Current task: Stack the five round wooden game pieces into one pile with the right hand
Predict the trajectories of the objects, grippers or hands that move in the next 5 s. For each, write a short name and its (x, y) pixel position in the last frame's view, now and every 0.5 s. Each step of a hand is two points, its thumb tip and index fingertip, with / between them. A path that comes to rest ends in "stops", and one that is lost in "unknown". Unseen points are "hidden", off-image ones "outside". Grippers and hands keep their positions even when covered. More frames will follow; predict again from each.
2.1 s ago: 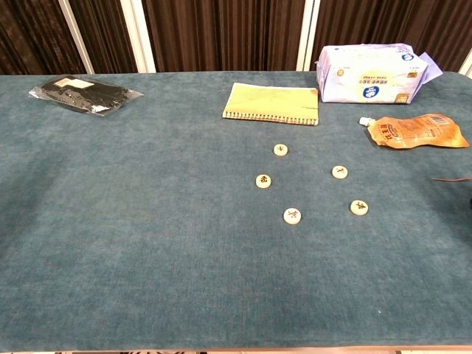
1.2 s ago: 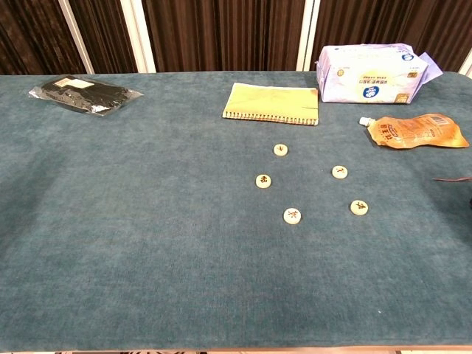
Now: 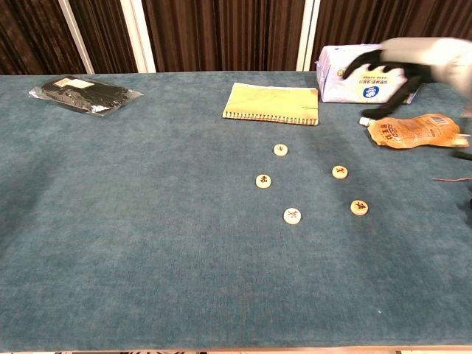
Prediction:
round wooden game piece: (280, 150) (280, 150) (280, 150) (280, 150) (280, 150) (281, 152) (281, 149) (309, 151) (335, 157) (347, 162) (344, 166)
right robot hand: (362, 113)/(344, 77) (302, 134)/(294, 119) (291, 147)/(286, 133) (285, 154)/(281, 141) (281, 156)/(280, 145) (278, 157)/(278, 148) (278, 154)/(277, 145) (308, 157)/(304, 146) (335, 163)/(329, 152) (346, 168)/(341, 157) (343, 171)/(340, 161)

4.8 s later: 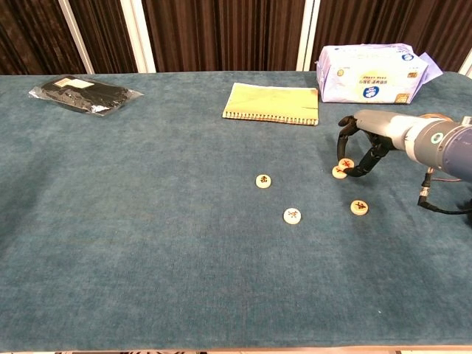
right robot hand: (344, 170)/(341, 160) (340, 173)/(337, 162) (338, 173)/(335, 163) (338, 173)/(336, 162) (338, 174)/(335, 163) (339, 173)/(336, 163) (340, 172)/(336, 162) (340, 172)/(334, 161) (351, 161)/(340, 145) (383, 190)/(368, 169) (380, 207)/(366, 186)

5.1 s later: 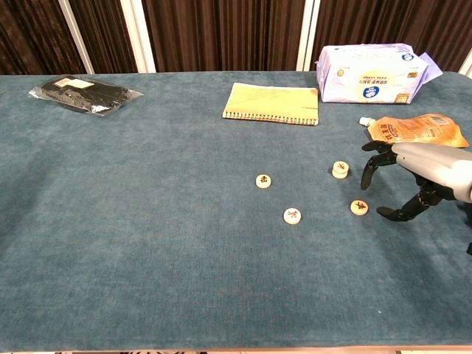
round wooden game piece: (359, 207) (359, 207) (360, 208) (361, 210) (361, 209) (367, 175) (345, 159) (344, 162) stops
right robot hand: (378, 209)/(364, 189) (372, 214)/(359, 193) (366, 217)/(357, 200) (365, 218)/(358, 204) (363, 216)/(357, 202) (369, 182)/(363, 167) (347, 165)/(341, 153) (344, 167)/(340, 156) stops

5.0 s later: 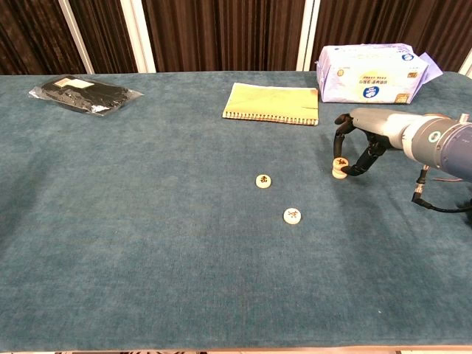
round wooden game piece: (263, 181) (263, 181) (263, 181) (263, 181) (263, 181) (264, 182) (263, 183) (264, 175) (304, 150) (324, 149) (333, 155)
right robot hand: (342, 169)/(337, 159) (342, 168)/(336, 157) (326, 165)/(317, 151) (291, 172)/(280, 156) (269, 181)/(261, 166) (266, 186)/(261, 174) (264, 189)/(260, 178) (265, 182)/(261, 169) (305, 156)/(301, 144) (324, 155)/(321, 144) (334, 160)/(329, 149)

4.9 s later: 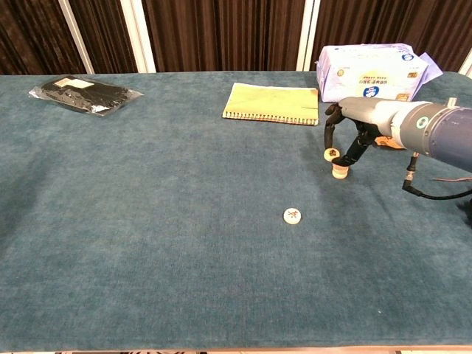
round wooden game piece: (332, 155) (336, 157) (341, 157) (342, 159) (341, 159) (341, 159) (341, 159) hidden hidden hidden (341, 159)
right robot hand: (333, 160)/(328, 149) (337, 162)/(333, 151) (342, 162)/(338, 151) (343, 164)/(339, 153) (343, 164)/(338, 153) (340, 159)/(330, 146) (341, 166)/(322, 141) (319, 200)/(300, 172) (305, 214)/(286, 186) (302, 223)/(286, 200) (297, 225)/(284, 207)

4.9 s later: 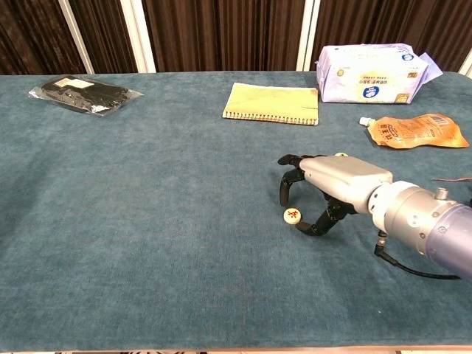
round wooden game piece: (292, 216) (292, 216) (292, 217) (300, 190) (324, 154) (343, 146) (344, 151) (342, 153) stops
right robot hand: (297, 225)/(284, 206) (296, 226)/(286, 210) (295, 225)/(288, 211) (303, 197)/(296, 183) (327, 161)/(321, 147) (345, 152)/(340, 140) (347, 156)/(342, 145) (345, 159)/(339, 147) (345, 159)/(338, 148) (354, 139)/(341, 117) (360, 123)/(344, 93)

